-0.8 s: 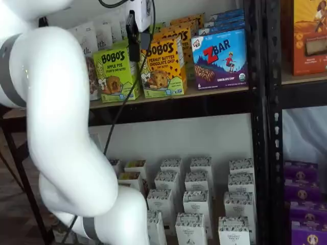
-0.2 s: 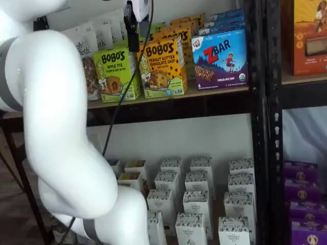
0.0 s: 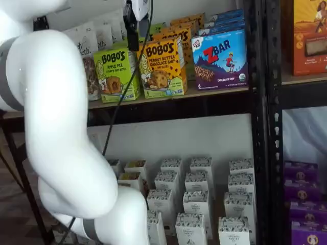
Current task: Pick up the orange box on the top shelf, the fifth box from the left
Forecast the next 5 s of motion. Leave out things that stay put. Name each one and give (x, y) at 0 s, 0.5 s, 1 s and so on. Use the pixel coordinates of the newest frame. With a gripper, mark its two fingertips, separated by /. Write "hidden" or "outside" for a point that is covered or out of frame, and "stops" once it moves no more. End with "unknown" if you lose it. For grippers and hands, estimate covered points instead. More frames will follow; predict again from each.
gripper: (135, 48)/(144, 35) (137, 46)/(146, 33) (142, 42)/(150, 27) (151, 42)/(159, 26) (157, 45)/(164, 30) (162, 48)/(168, 33) (164, 51)/(170, 39) (164, 54)/(170, 42) (164, 56)/(170, 44) (165, 56)/(169, 47) (165, 57)/(169, 49)

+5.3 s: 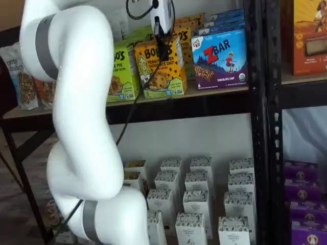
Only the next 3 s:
orange Bobo's peanut butter chocolate chip box: (161, 67) (160, 67) (160, 67) (157, 68) (150, 66) (147, 72) (144, 76)
gripper: (165, 57)/(169, 50) (165, 56)/(167, 50) (165, 56)/(167, 52) (162, 56)/(164, 53) (155, 53)/(157, 50) (149, 57)/(152, 53) (148, 65)/(151, 60)

